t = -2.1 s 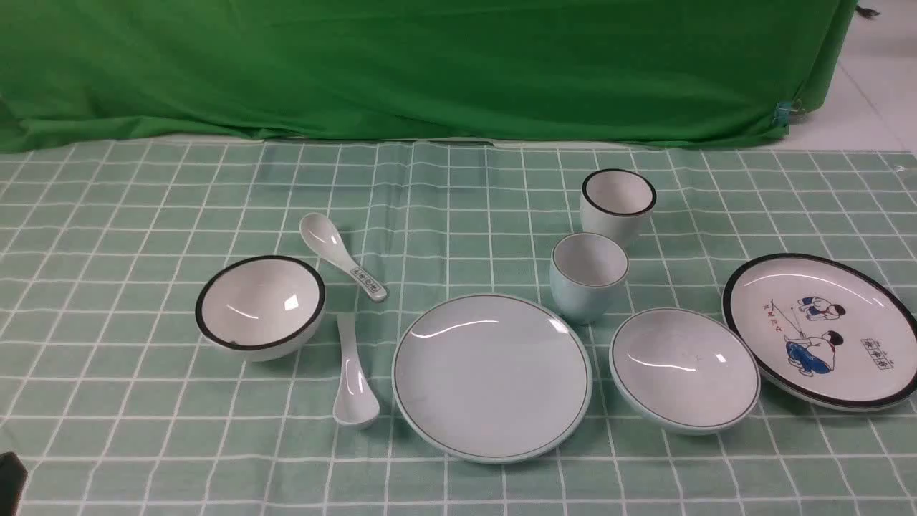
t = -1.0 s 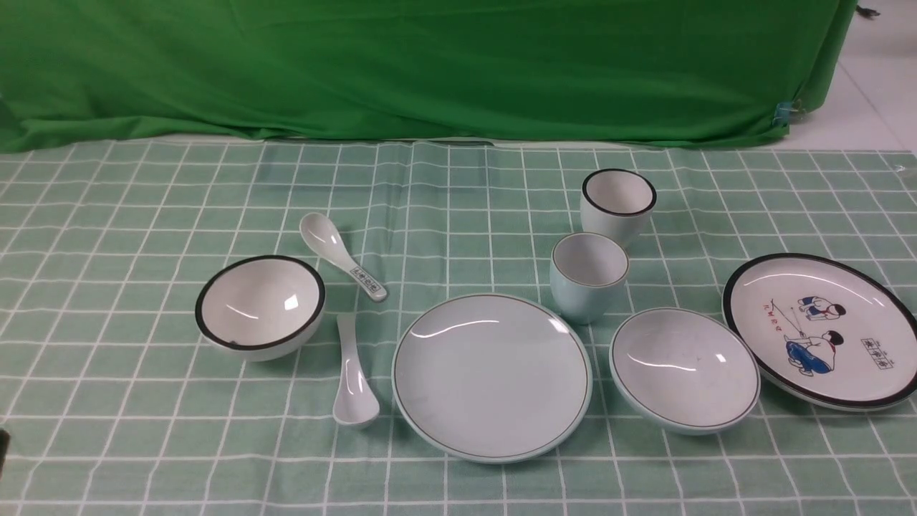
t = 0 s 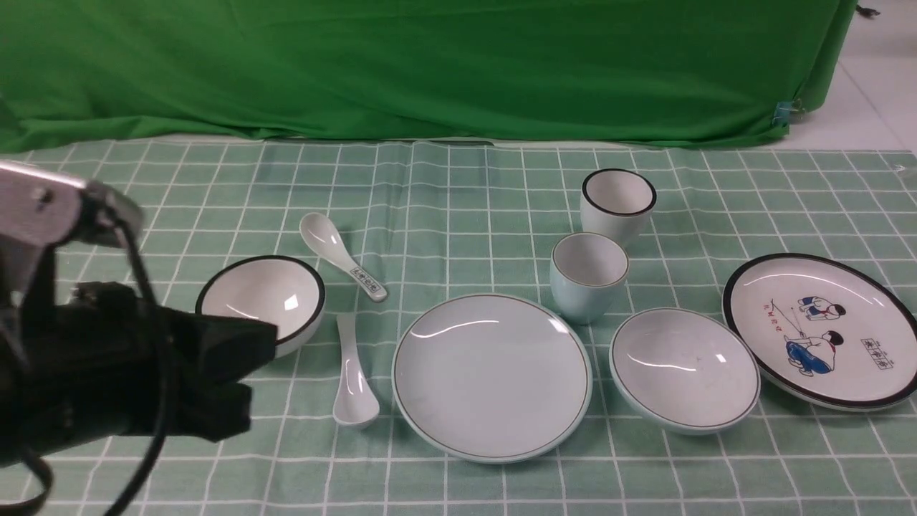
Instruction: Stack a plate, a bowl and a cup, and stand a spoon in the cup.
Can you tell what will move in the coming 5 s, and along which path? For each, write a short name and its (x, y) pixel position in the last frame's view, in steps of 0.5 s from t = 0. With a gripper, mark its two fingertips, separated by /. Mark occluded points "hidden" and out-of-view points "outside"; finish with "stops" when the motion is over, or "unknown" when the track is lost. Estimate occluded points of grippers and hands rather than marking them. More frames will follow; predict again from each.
pale blue shallow bowl: (685, 370) (685, 370) (685, 370) (685, 370) (685, 370) (686, 371) (673, 353) (517, 343) (499, 350) (493, 360) (494, 361)
robot's left gripper: (251, 336)/(253, 336) (290, 331)/(292, 332) (289, 346)/(291, 347) (261, 354)/(263, 355) (210, 384)/(212, 386) stops
robot's right gripper: outside outside outside (745, 372)/(760, 359) (654, 412)/(688, 379) (633, 425)/(658, 397) (639, 400)/(646, 392) (474, 387)/(479, 379) (466, 392)/(471, 383) (448, 430)/(474, 383) (454, 404)/(482, 360)

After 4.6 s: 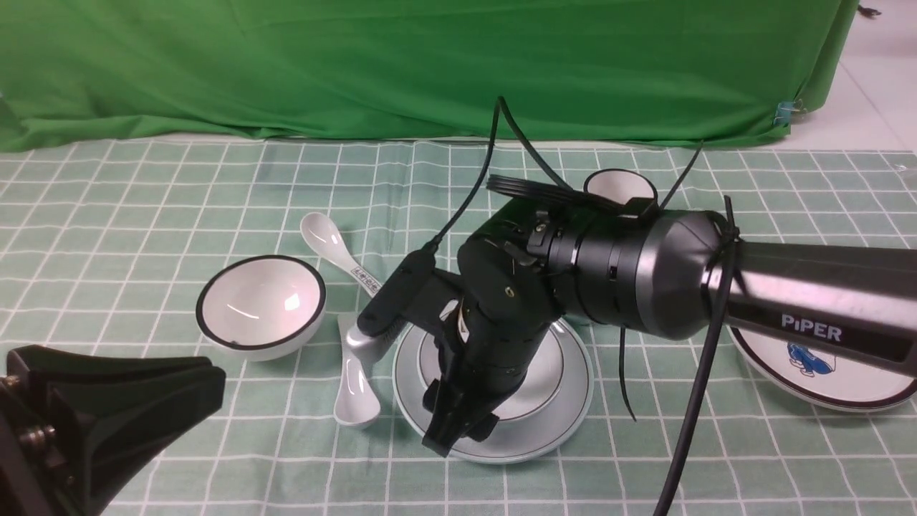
pale blue cup: (589, 277) (589, 277) (590, 276) (597, 273) (605, 269) (557, 300) (505, 336) stops
robot's left gripper: (209, 383)/(210, 385) (207, 382)/(209, 385) (203, 369)/(205, 371) (202, 364)/(204, 366) (202, 364)/(204, 366) (201, 364)/(203, 366) (202, 371)/(204, 373) (202, 371)/(204, 373) (275, 458)/(276, 460) (364, 370)/(366, 371) (334, 346)/(341, 347)
robot's right gripper: (454, 423)/(480, 378) (452, 375)/(482, 330) (574, 269)/(609, 240) (556, 286)/(587, 259) (567, 281)/(573, 275) (497, 288)/(503, 282) (469, 361)/(475, 354) (453, 377)/(488, 342) (467, 233)/(488, 215) (693, 333)/(697, 328) (789, 363)/(793, 356)

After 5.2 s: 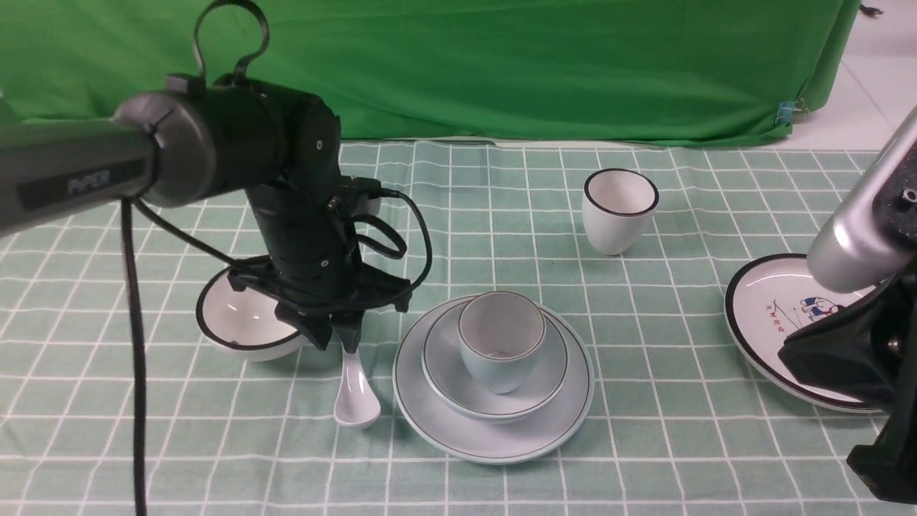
plain white spoon: (354, 374) (354, 374) (354, 374) (348, 366) (428, 231) (468, 224) (492, 256) (500, 293) (507, 299) stops
robot's left gripper: (332, 339)/(352, 342) (333, 329)/(373, 333) (337, 345)/(373, 348) (354, 345)/(366, 347) (440, 189)/(453, 193) (523, 186)/(536, 192) (508, 220)/(519, 225) (506, 262)/(518, 267) (483, 255)/(531, 278) (363, 239)/(379, 246) (116, 336)/(117, 337)
robot's right gripper: (797, 359)/(802, 352) (796, 360)/(803, 351) (797, 361)/(803, 352) (799, 362)/(806, 353) (827, 356)/(833, 346) (824, 353)/(831, 343) (824, 353)/(831, 343) (825, 354)/(832, 344) (825, 354)/(832, 344) (860, 348)/(868, 339) outside

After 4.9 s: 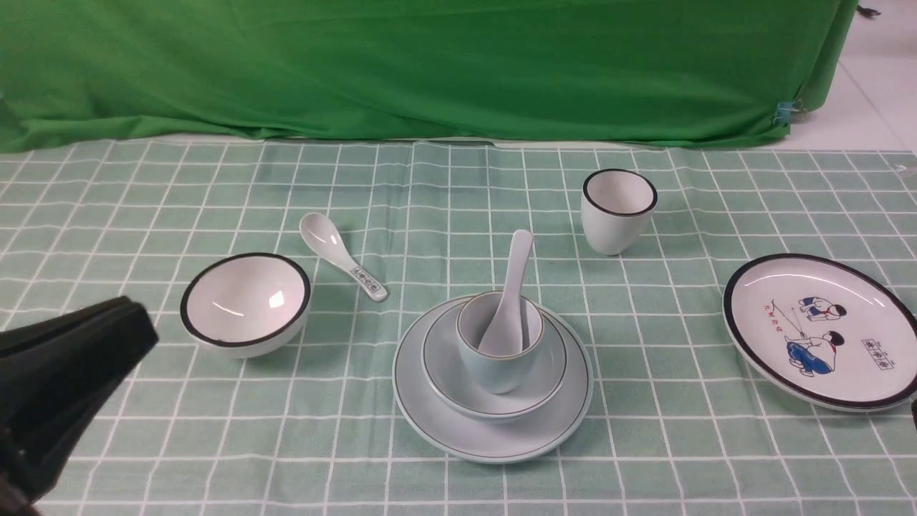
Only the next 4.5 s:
robot's left gripper: (144, 318)/(145, 319) (113, 345)/(114, 346) (113, 345)/(114, 346) (113, 345)/(114, 346) (113, 347)/(115, 348) (113, 347)/(115, 348) outside (21, 467)/(24, 467) stops
robot's right gripper: outside (913, 415)/outside outside outside outside outside stops

